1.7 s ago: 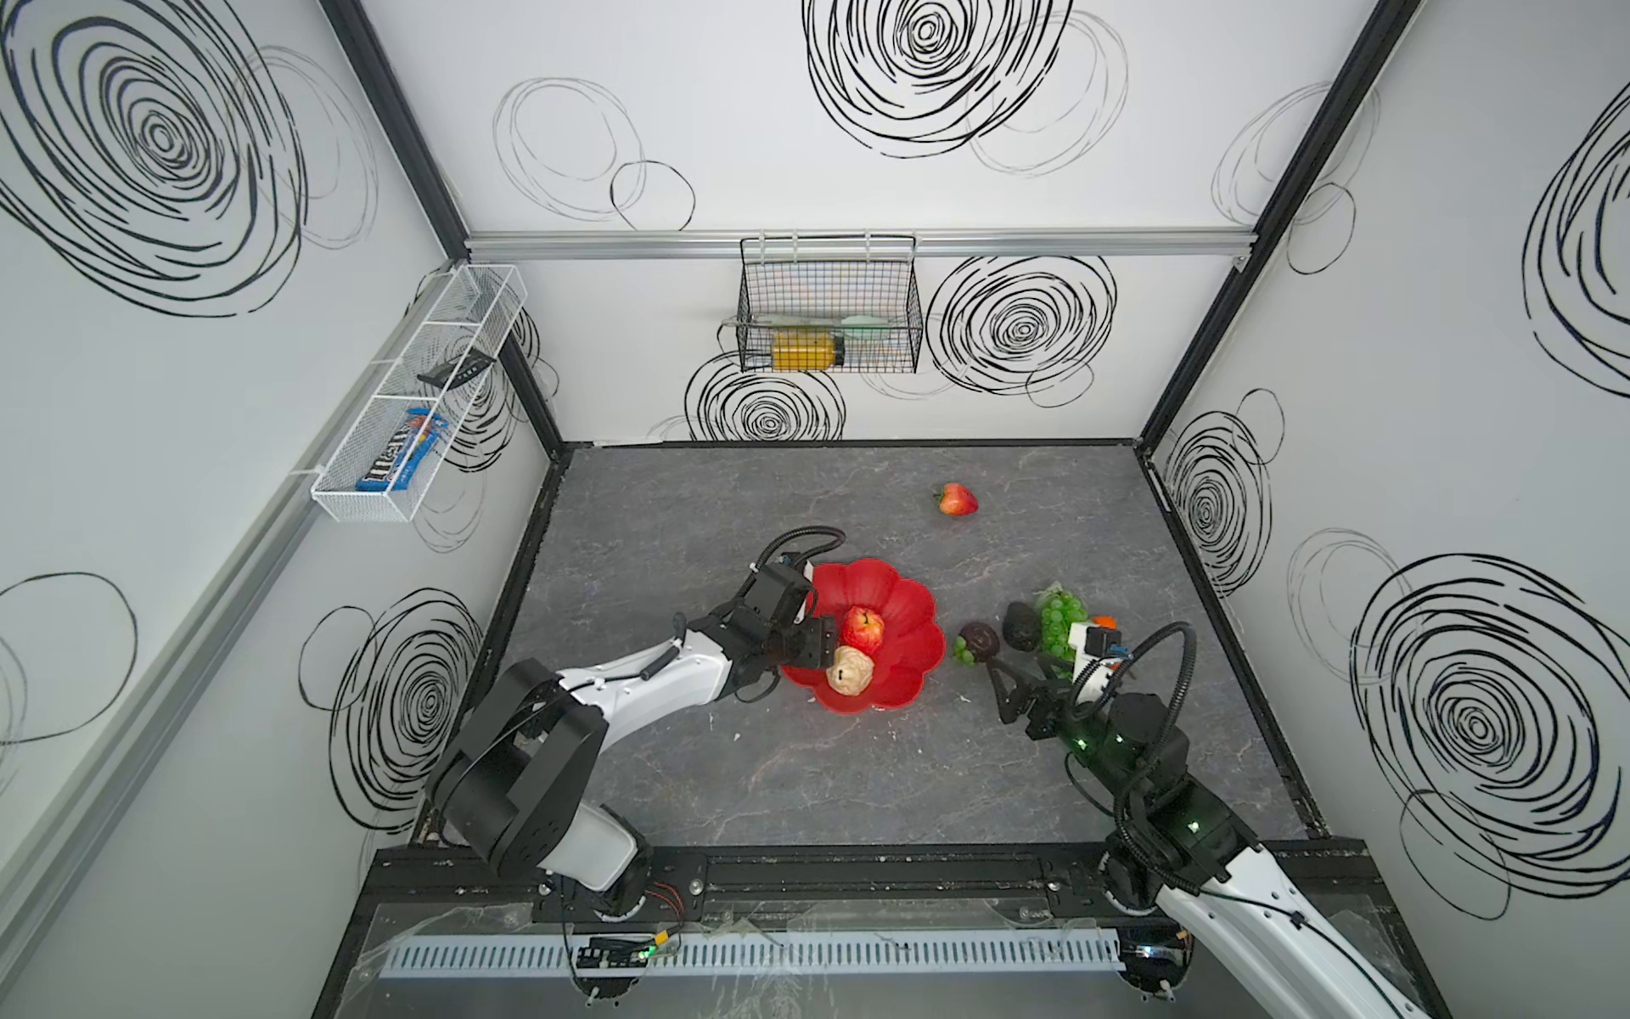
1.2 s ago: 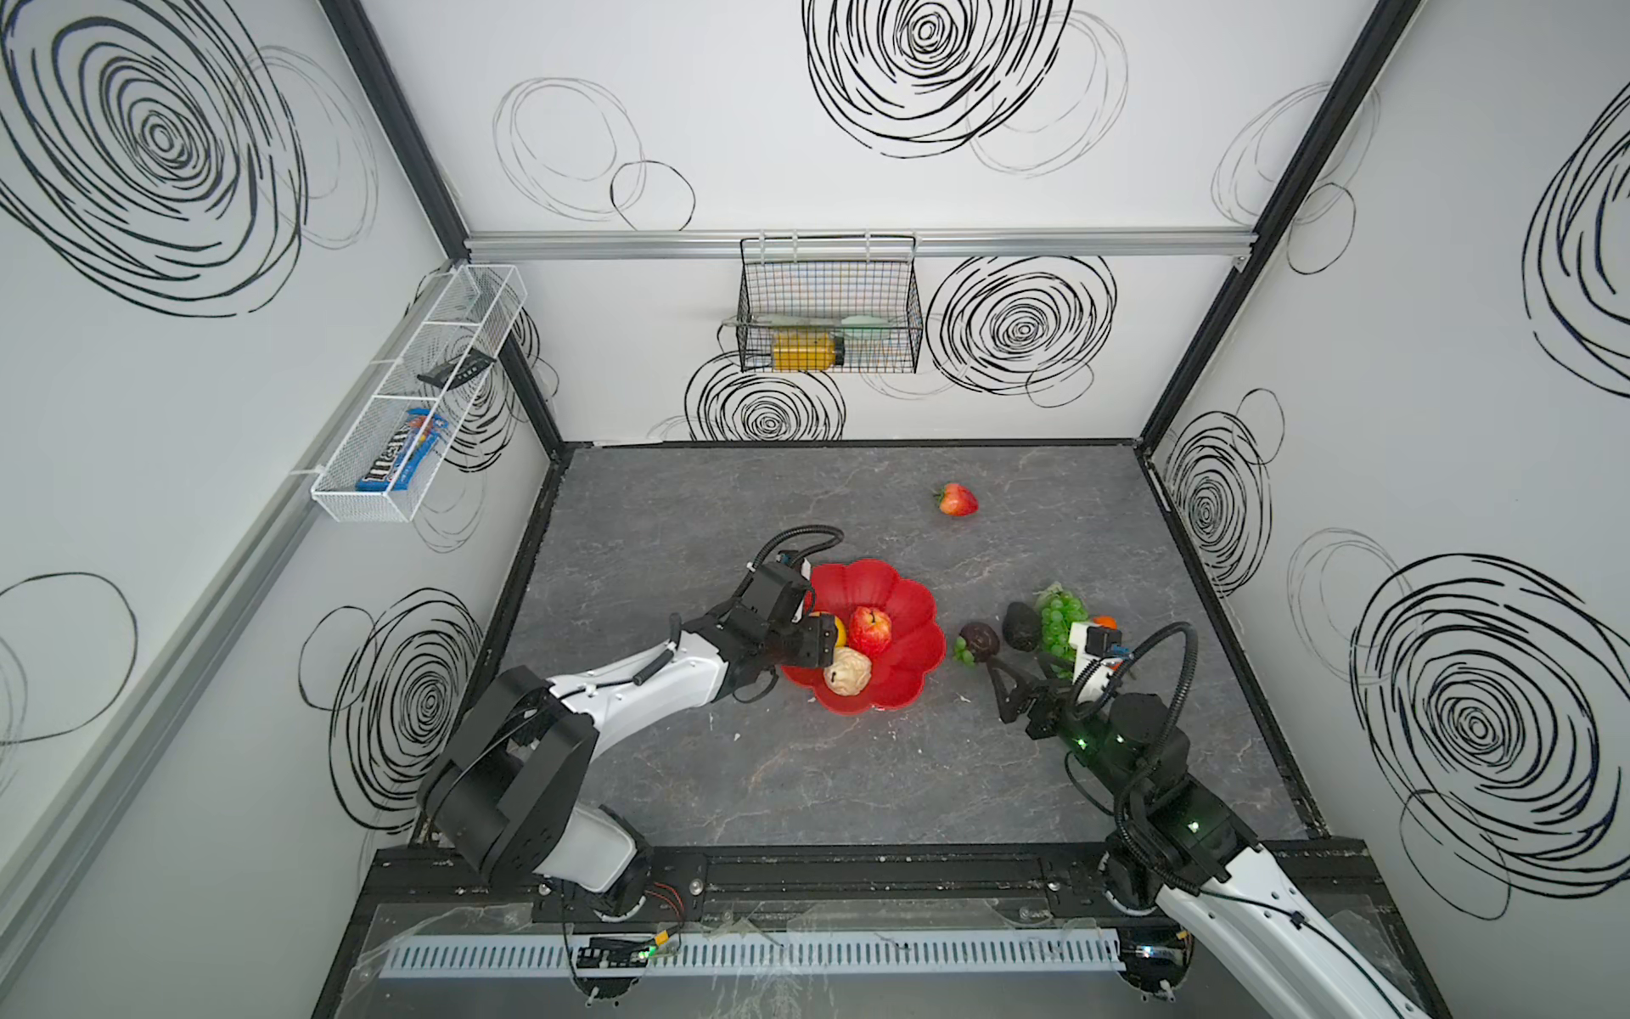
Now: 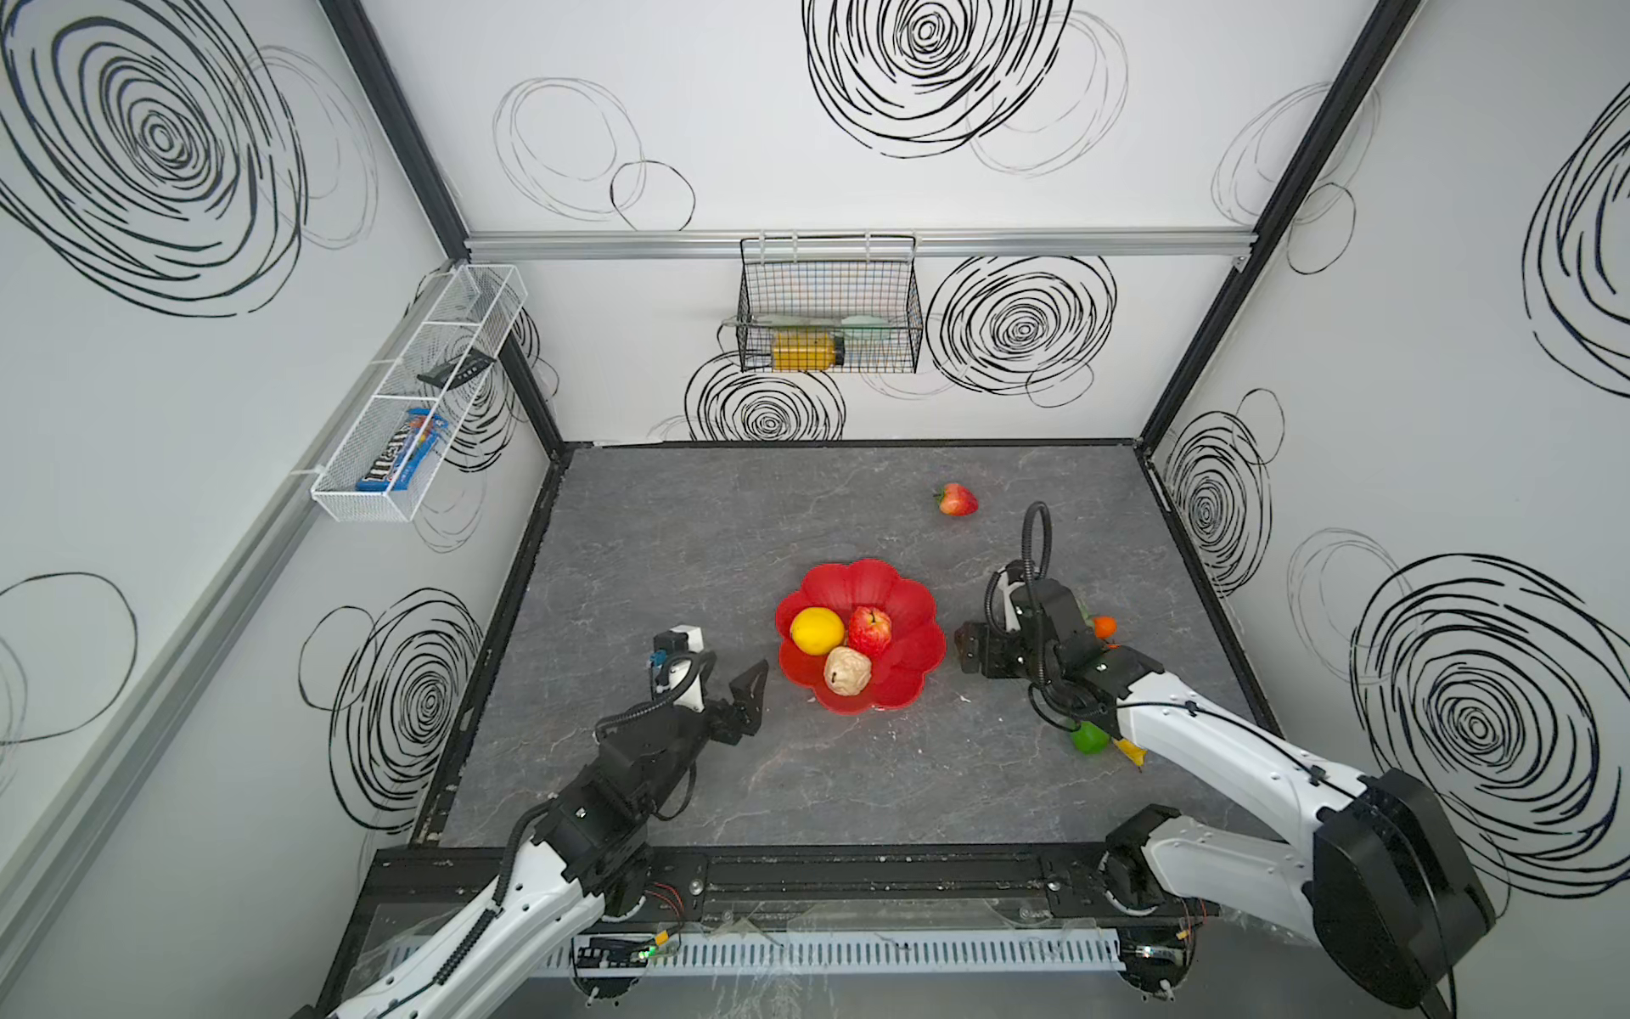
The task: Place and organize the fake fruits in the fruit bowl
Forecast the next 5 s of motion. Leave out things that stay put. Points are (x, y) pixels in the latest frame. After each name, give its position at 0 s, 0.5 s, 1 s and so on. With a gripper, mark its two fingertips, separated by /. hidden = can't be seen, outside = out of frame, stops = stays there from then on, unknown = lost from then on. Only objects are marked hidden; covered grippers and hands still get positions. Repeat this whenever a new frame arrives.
dark mangosteen with green cap: (975, 642) (971, 640) (970, 639) (984, 626) (974, 643) (960, 664) (949, 677) (943, 683) (938, 686) (929, 680) (912, 660)
robot's left gripper: (715, 655)/(766, 664) (718, 654)/(770, 665) (718, 654)/(771, 664) (731, 655)/(782, 669) (827, 669)/(870, 700) (913, 684)/(941, 706) (922, 688)/(942, 703) (925, 688)/(943, 700) (922, 687)/(932, 694) (917, 682)/(922, 686) (903, 653)/(908, 657)
robot's right gripper: (957, 636)/(1013, 636) (950, 631)/(1002, 630) (955, 637)/(996, 636) (966, 623)/(1002, 625) (969, 640)/(991, 654) (948, 663)/(963, 678) (944, 663)/(960, 679) (937, 671)/(953, 685) (933, 675)/(951, 688) (930, 670)/(956, 683) (967, 649)/(1013, 658)

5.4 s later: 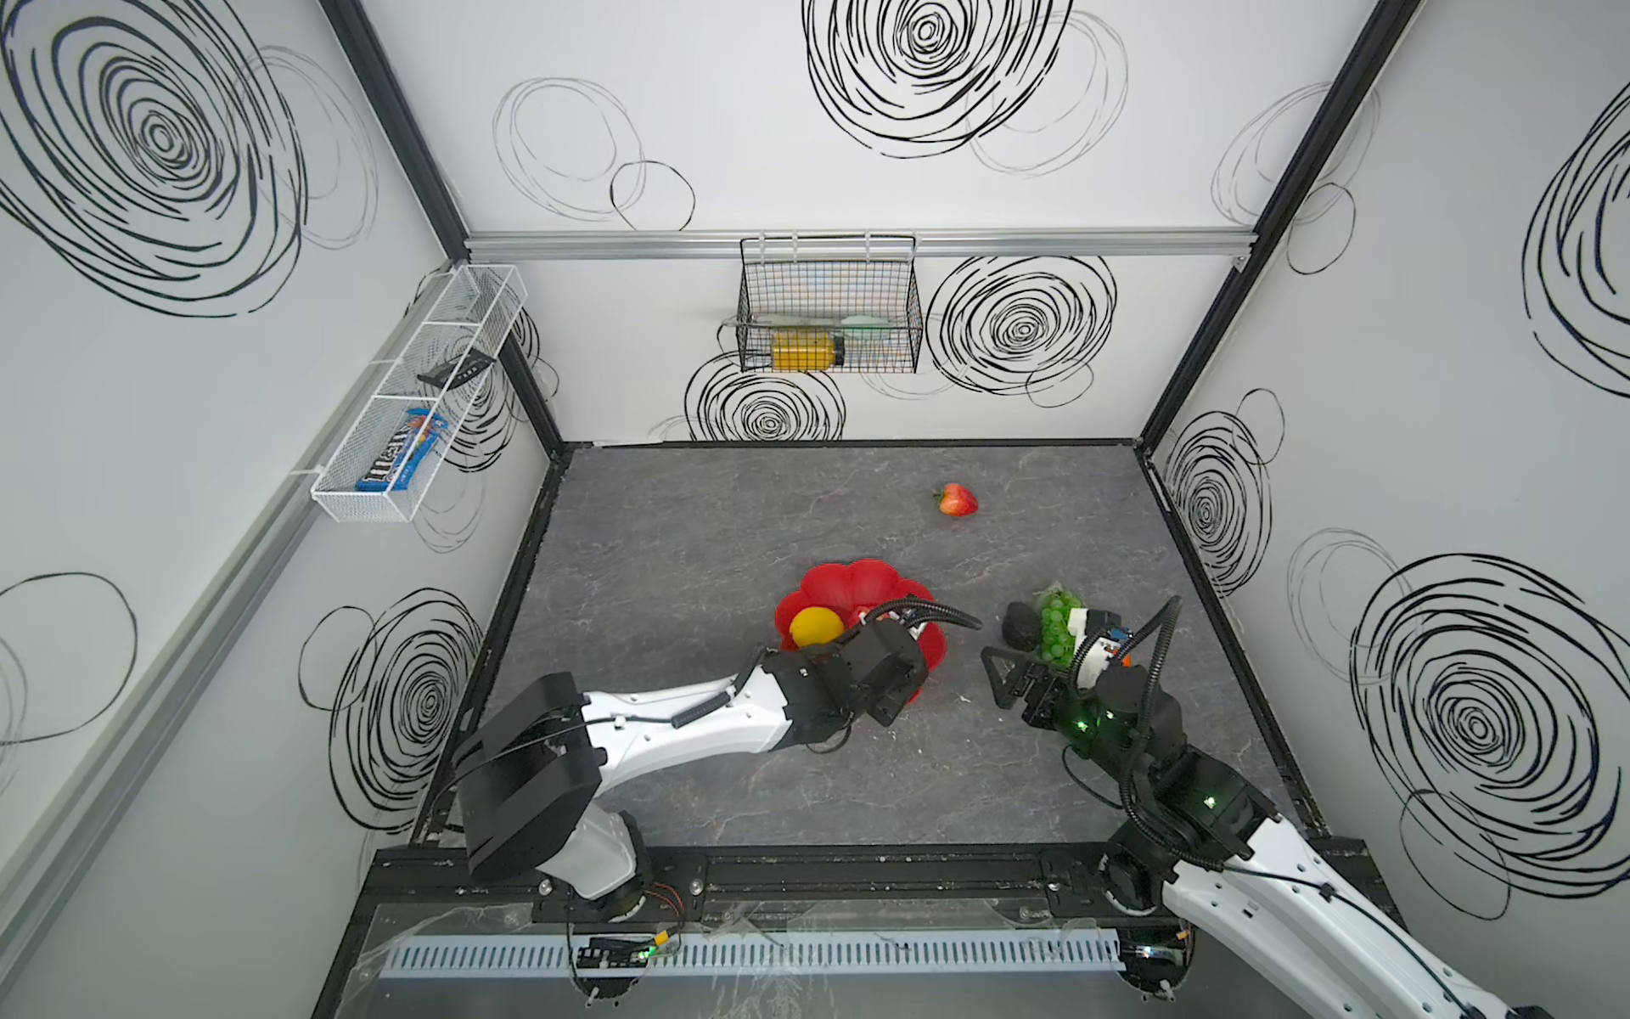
robot's left gripper: (892, 660)/(897, 664) (884, 657)/(889, 662) (881, 655)/(890, 665) (881, 651)/(898, 667) (845, 644)/(881, 669) (777, 661)/(817, 680) stops
robot's right gripper: (983, 652)/(1030, 665) (980, 663)/(1026, 677) (978, 666)/(1023, 680) (980, 664)/(1025, 679) (1008, 640)/(1064, 664) (1031, 657)/(1091, 691) (996, 624)/(1050, 642) (1003, 624)/(1052, 638) (999, 630)/(1044, 641) (994, 622)/(1037, 631) (987, 617)/(1025, 623)

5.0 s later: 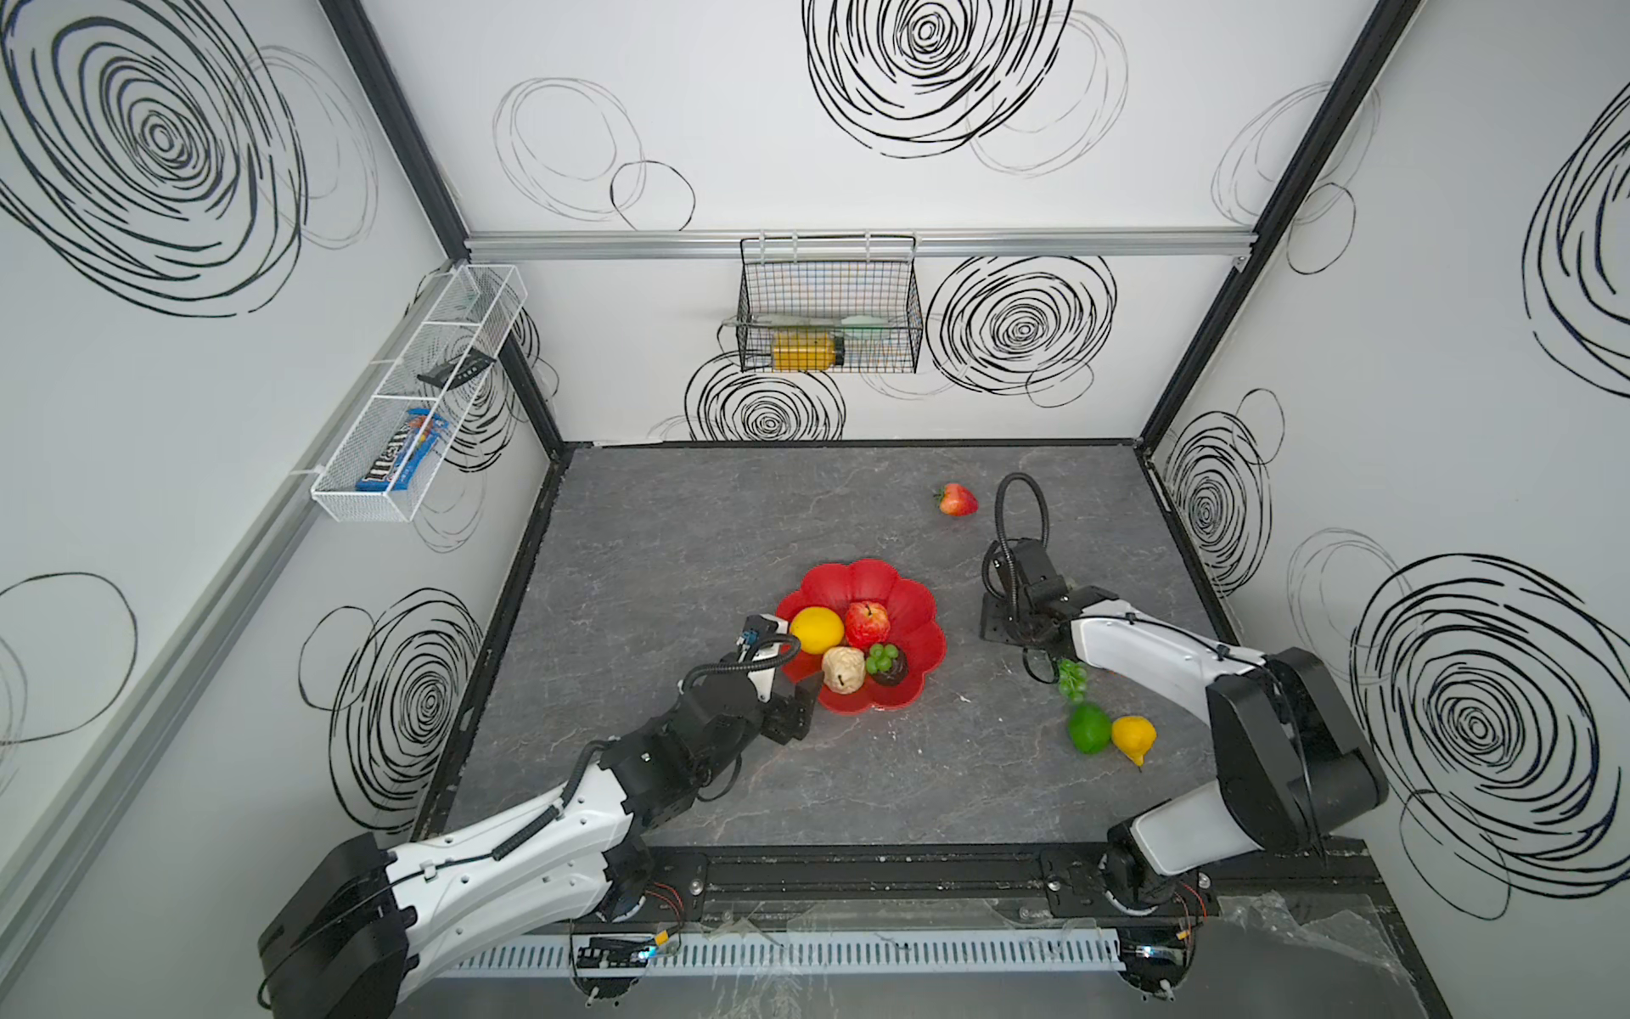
dark avocado: (1006, 616) (948, 627) (889, 673) (873, 691) (868, 695) (861, 685) (839, 632) (832, 599) stops
robot's left gripper: (772, 654)/(822, 675) (786, 656)/(829, 676) (836, 662)/(870, 682) (854, 678)/(885, 694) (863, 687)/(883, 696) (866, 682)/(884, 691) (833, 623)/(859, 630) (817, 578)/(844, 581) stops
robot's right gripper: (987, 617)/(1025, 623) (935, 637)/(967, 630) (882, 694)/(906, 672) (860, 718)/(881, 687) (855, 718)/(881, 685) (854, 714)/(894, 672) (903, 692)/(954, 650) (955, 678)/(1009, 655) stops

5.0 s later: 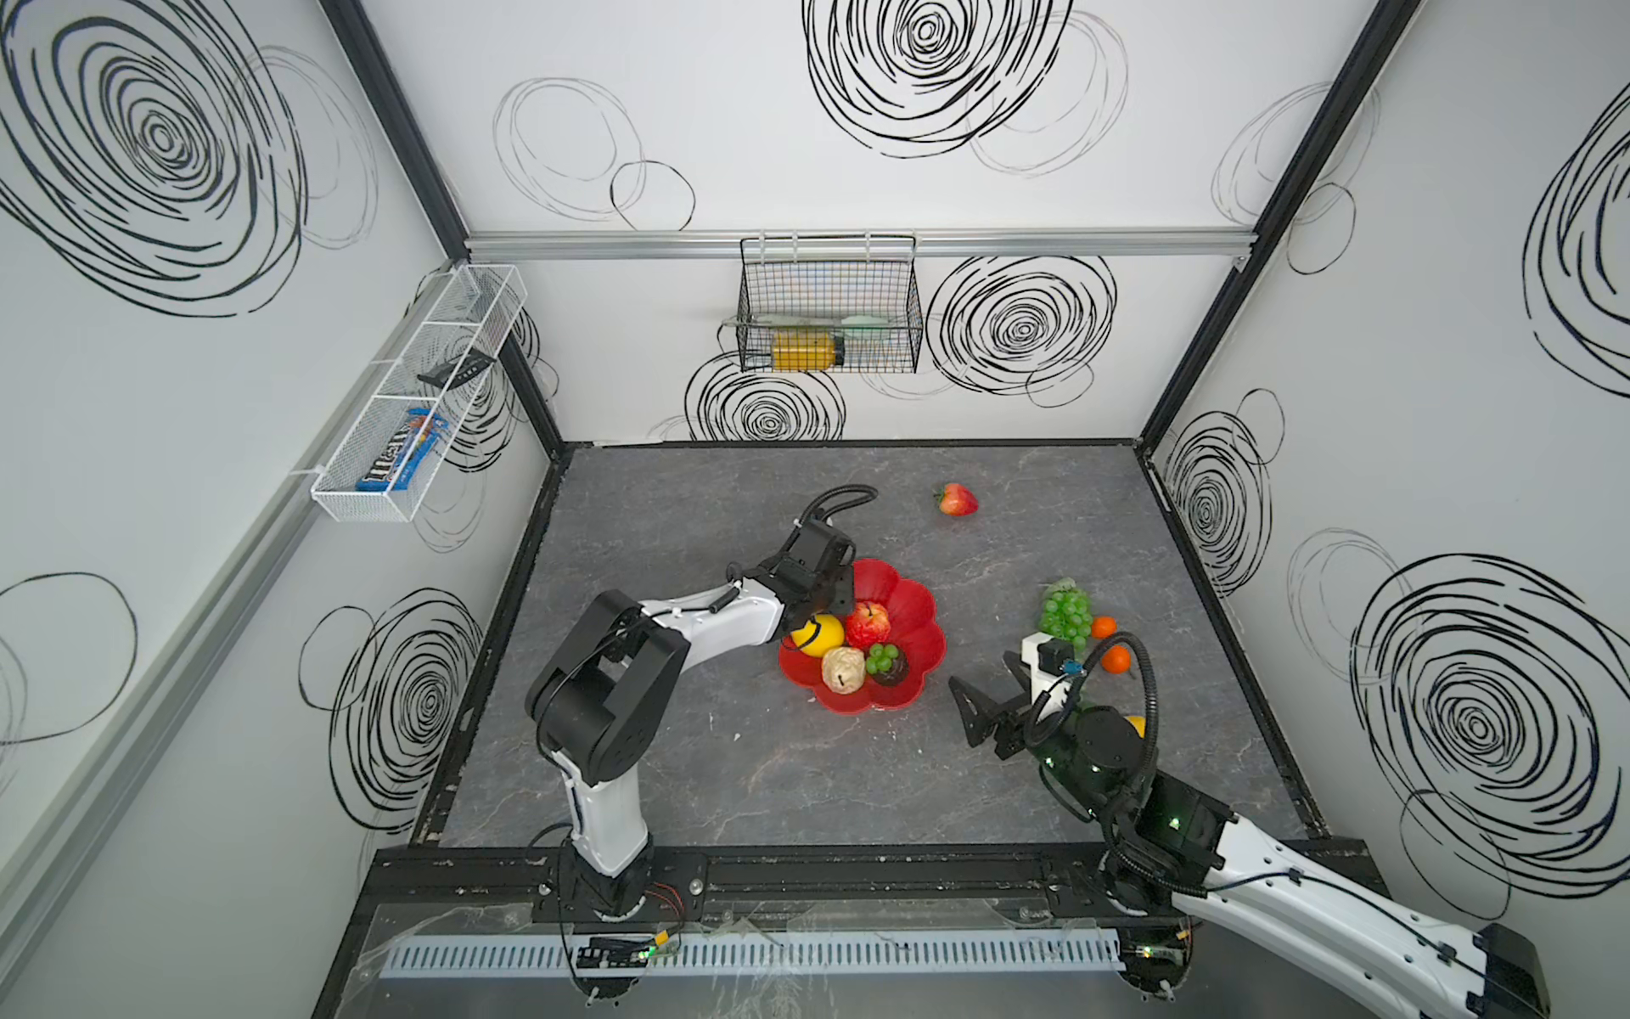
red strawberry: (955, 499) (955, 499) (955, 499) (955, 499) (955, 499) (955, 499) (951, 504) (934, 522) (934, 523) (937, 524) (926, 569)
robot's left gripper: (820, 584)/(851, 584) (816, 585)/(850, 584) (813, 580)/(853, 579) (778, 587)/(824, 587) (717, 639)/(767, 645) (711, 638)/(764, 643) (708, 642)/(764, 646) (703, 642)/(759, 644) (702, 642)/(759, 643) (703, 642)/(761, 644) (723, 644)/(776, 650)
robot's right gripper: (950, 681)/(1004, 657) (950, 681)/(1003, 658) (949, 682)/(1003, 658) (967, 640)/(1026, 629) (969, 548)/(1025, 554) (941, 484)/(988, 487) (927, 488)/(969, 484) (914, 519)/(956, 512) (911, 513)/(949, 505) (916, 515)/(947, 509) (921, 531)/(953, 523)

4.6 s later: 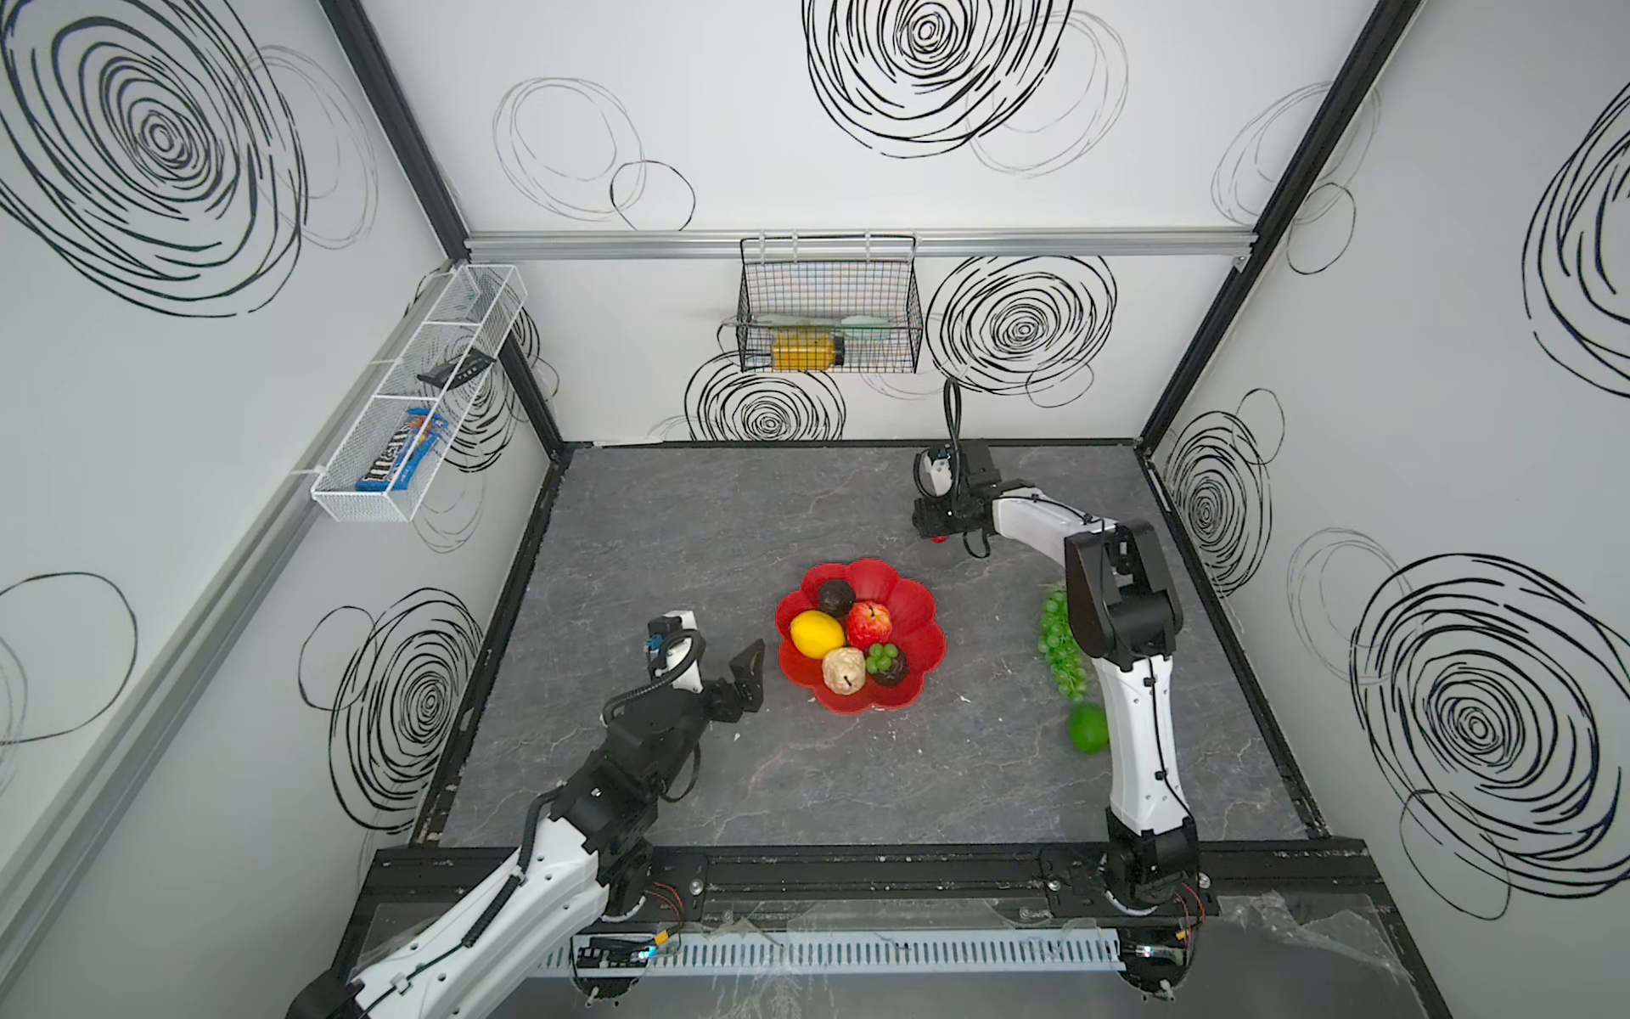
red strawberry: (937, 525) (925, 576) (912, 627) (892, 687) (884, 711) (876, 716) (879, 713) (866, 683) (807, 646) (793, 656) (799, 662)
robot's left gripper: (704, 641)/(761, 643) (732, 646)/(782, 653) (797, 646)/(831, 661) (841, 679)/(863, 693) (857, 686)/(871, 694) (859, 688)/(870, 694) (865, 691)/(868, 693) (855, 662)/(858, 664) (794, 630)/(797, 630) (780, 640)/(783, 640) (784, 644)/(790, 643)
robot's right gripper: (917, 517)/(947, 512) (916, 536)/(948, 526) (892, 648)/(920, 620) (870, 728)/(892, 689) (865, 730)/(886, 690) (861, 735)/(881, 695) (859, 733)/(884, 689) (869, 713)/(914, 659) (921, 687)/(971, 651) stops

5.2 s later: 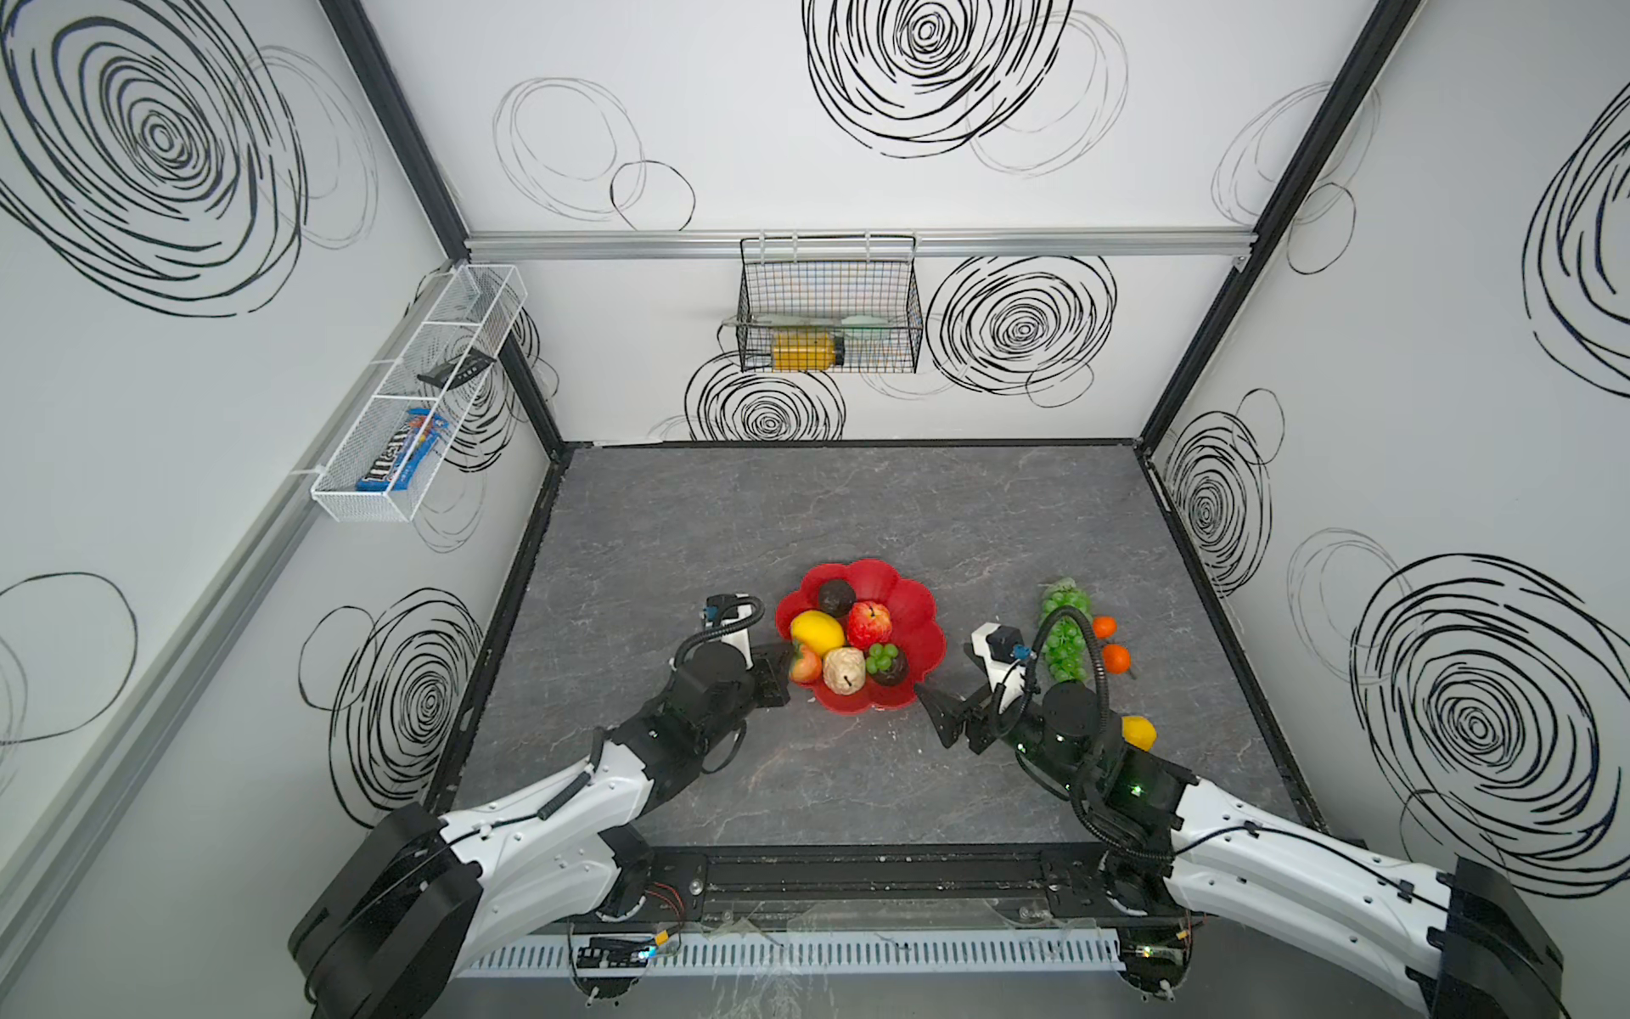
green lime: hidden hidden hidden (1090, 729) (1082, 731) (1066, 731) (1048, 733) (1024, 723) (968, 707) (932, 705) (910, 706)
robot's left gripper: (785, 647)/(793, 646) (771, 646)/(790, 644) (715, 645)/(751, 644) (696, 656)/(741, 656) (696, 658)/(743, 659) (696, 658)/(743, 659) (694, 658)/(742, 658) (699, 659)/(747, 660) (775, 678)/(812, 700) (844, 701)/(896, 741) (876, 702)/(926, 734)
robot's right gripper: (916, 685)/(965, 648) (917, 683)/(967, 648) (969, 618)/(1032, 620) (1038, 633)/(1092, 663) (1054, 676)/(1109, 720) (1047, 703)/(1090, 738) (1028, 708)/(1060, 733) (1010, 704)/(1036, 724) (951, 679)/(968, 700) (910, 678)/(923, 699) (898, 677)/(908, 699)

